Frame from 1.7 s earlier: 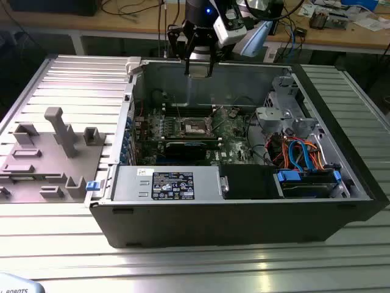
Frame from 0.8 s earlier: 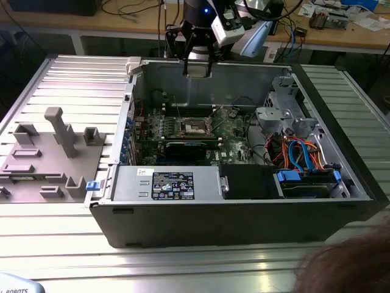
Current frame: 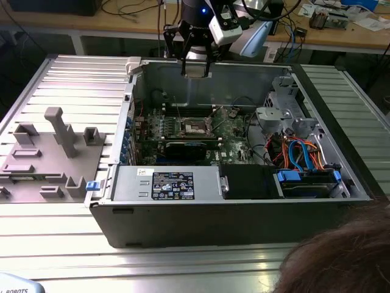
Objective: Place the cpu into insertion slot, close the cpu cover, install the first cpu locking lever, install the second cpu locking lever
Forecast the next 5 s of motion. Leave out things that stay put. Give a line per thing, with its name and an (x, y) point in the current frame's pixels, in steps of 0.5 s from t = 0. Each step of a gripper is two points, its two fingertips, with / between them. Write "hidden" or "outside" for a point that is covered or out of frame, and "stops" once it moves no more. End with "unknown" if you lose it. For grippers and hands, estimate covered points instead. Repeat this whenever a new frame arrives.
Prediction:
silver CPU chip: (194, 72) (194, 72) (193, 72) (192, 72) (191, 73) (190, 73) (190, 73) (189, 73) stops
gripper: (204, 76)/(185, 75) (203, 76)/(184, 75) (202, 76)/(183, 75) (202, 76)/(182, 75) (201, 76)/(181, 75) (200, 76)/(181, 75) (199, 76)/(180, 75) stops

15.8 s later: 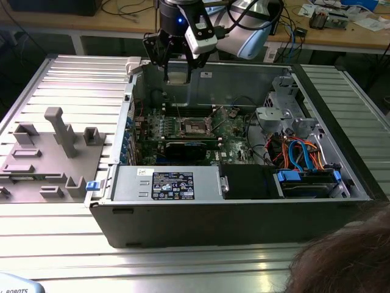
silver CPU chip: (177, 78) (176, 80) (176, 81) (176, 81) (176, 82) (177, 83) (179, 84) (181, 85) (182, 86) (184, 87) (185, 89)
gripper: (187, 82)/(168, 81) (186, 84)/(167, 83) (186, 84)/(167, 83) (186, 85)/(167, 84) (186, 86)/(167, 85) (187, 87)/(168, 86) (190, 88)/(171, 87) (191, 89)/(173, 88) (192, 90)/(174, 89) (194, 90)/(175, 89) (195, 91)/(177, 90)

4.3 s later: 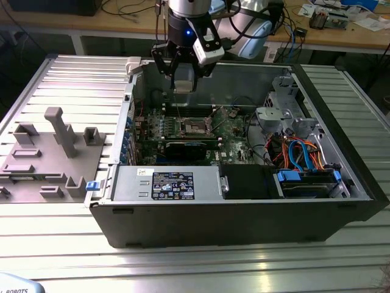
silver CPU chip: (183, 87) (185, 88) (186, 89) (187, 90) (187, 90) (187, 91) (187, 91) stops
gripper: (193, 90)/(175, 89) (195, 91)/(176, 90) (196, 92)/(177, 91) (196, 93)/(178, 92) (196, 93)/(178, 92) (197, 94)/(178, 93) (197, 95)/(179, 94) stops

